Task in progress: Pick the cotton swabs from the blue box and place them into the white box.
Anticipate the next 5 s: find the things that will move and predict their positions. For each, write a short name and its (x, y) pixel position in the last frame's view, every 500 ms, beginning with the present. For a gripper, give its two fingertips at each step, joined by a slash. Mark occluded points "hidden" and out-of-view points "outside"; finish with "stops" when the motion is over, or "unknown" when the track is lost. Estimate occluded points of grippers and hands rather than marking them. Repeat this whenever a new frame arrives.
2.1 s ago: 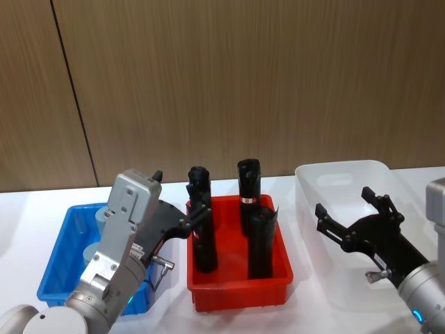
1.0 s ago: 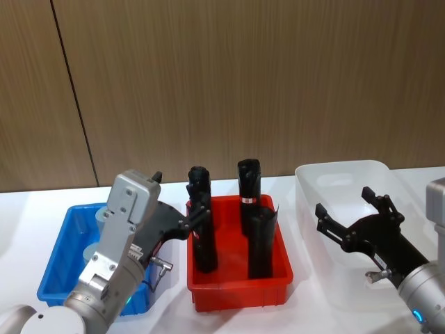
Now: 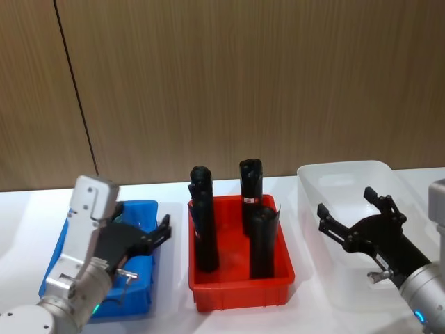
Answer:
robot's left gripper: (120, 210)/(164, 223) (84, 232)/(129, 235) (64, 254)/(108, 250) (61, 259)/(104, 254) (65, 258)/(107, 254) (69, 261)/(111, 258) (77, 263)/(117, 261) (78, 262)/(118, 262) (78, 264)/(114, 265) (81, 262)/(108, 263) (81, 261)/(107, 262)

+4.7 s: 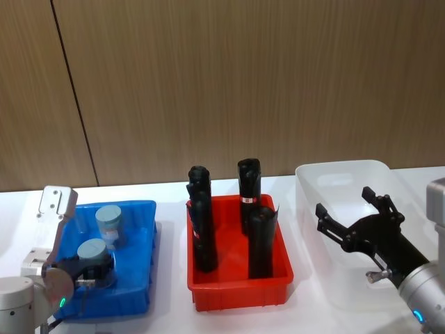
cotton swab jar with blue lid: (97, 264) (99, 262) (97, 257) (113, 246) (129, 236) (153, 235) (184, 239) (205, 245) (210, 246) stops
robot's left gripper: (81, 262)/(107, 263) (81, 261)/(107, 262) (82, 255)/(108, 257) (92, 241)/(118, 247) (113, 231)/(138, 240) (138, 226)/(161, 239) (167, 229)/(187, 244) (191, 234)/(208, 251) (197, 234)/(213, 253) stops
robot's right gripper: (320, 205)/(364, 189) (320, 205)/(364, 189) (320, 205)/(364, 189) (320, 205)/(364, 189) (320, 205)/(364, 189) (320, 206)/(364, 189) (320, 205)/(364, 189) (320, 205)/(364, 189) (320, 205)/(364, 189) (313, 209)/(357, 191) (290, 226)/(328, 203)

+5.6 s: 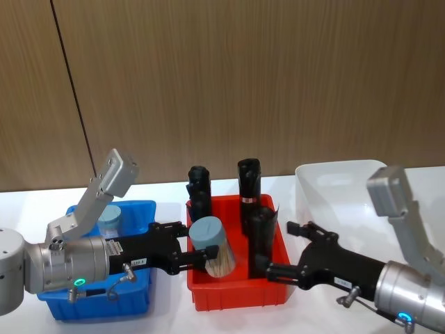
cotton swab jar with blue lid: (212, 246) (214, 246) (213, 246) (212, 246) (212, 246) (212, 246) (214, 246) (213, 246) (232, 234) (256, 219) (281, 204)
robot's right gripper: (258, 256)/(288, 225) (231, 268)/(257, 235) (218, 270)/(243, 238) (217, 271)/(241, 240) (211, 270)/(235, 240) (205, 270)/(229, 239) (201, 268)/(224, 241) (202, 264)/(218, 244) (204, 261)/(221, 241) (225, 251)/(242, 233) (266, 224)/(284, 209)

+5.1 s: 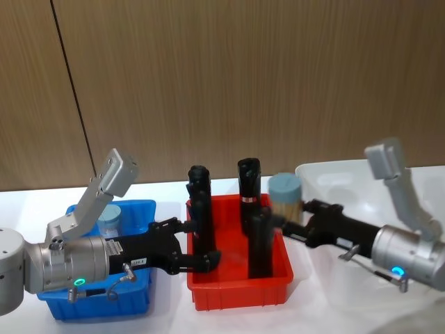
cotton swab jar with blue lid: (286, 201) (314, 193) (343, 185) (350, 222) (350, 241) stops
robot's left gripper: (195, 229)/(218, 259) (195, 229)/(218, 259) (195, 229)/(218, 259) (195, 229)/(218, 259) (195, 229)/(218, 259) (195, 229)/(218, 259) (194, 224)/(220, 253) (190, 213)/(221, 242) (184, 202)/(219, 230) (175, 190)/(215, 215) (163, 180)/(208, 201)
robot's right gripper: (276, 216)/(295, 201) (317, 185)/(337, 173) (334, 194)/(355, 182) (333, 205)/(359, 190) (331, 201)/(362, 184) (332, 197)/(363, 180) (326, 201)/(359, 183) (318, 206)/(355, 187) (317, 206)/(358, 189) (320, 205)/(364, 189) (320, 205)/(364, 189)

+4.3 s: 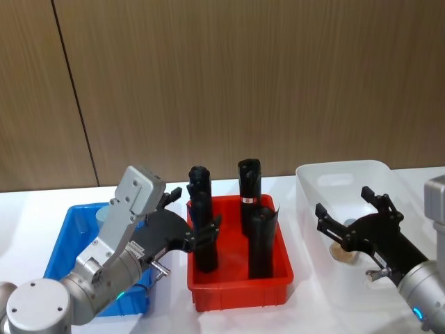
robot's left gripper: (179, 195)/(217, 221) (168, 183)/(211, 206) (161, 178)/(206, 198) stops
robot's right gripper: (319, 205)/(363, 189) (320, 205)/(364, 189) (320, 205)/(364, 189) (320, 206)/(364, 189) (318, 207)/(361, 190) (301, 212)/(339, 192) (283, 219)/(317, 198) (267, 227)/(298, 205) (257, 232)/(286, 208) (253, 233)/(281, 208) (245, 233)/(274, 208)

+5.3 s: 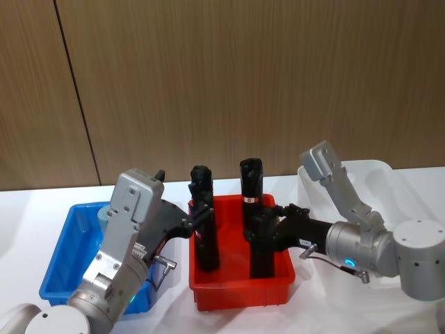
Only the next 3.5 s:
black roll of garbage bags: (261, 245) (261, 245) (262, 235) (266, 220) (283, 182) (315, 152) (344, 151) (350, 189)
robot's right gripper: (243, 232)/(272, 208) (242, 227)/(266, 208) (246, 218)/(263, 206) (250, 199)/(267, 187) (269, 158)/(287, 146) (306, 122)/(326, 111) (335, 126)/(356, 116) (341, 144)/(367, 132)

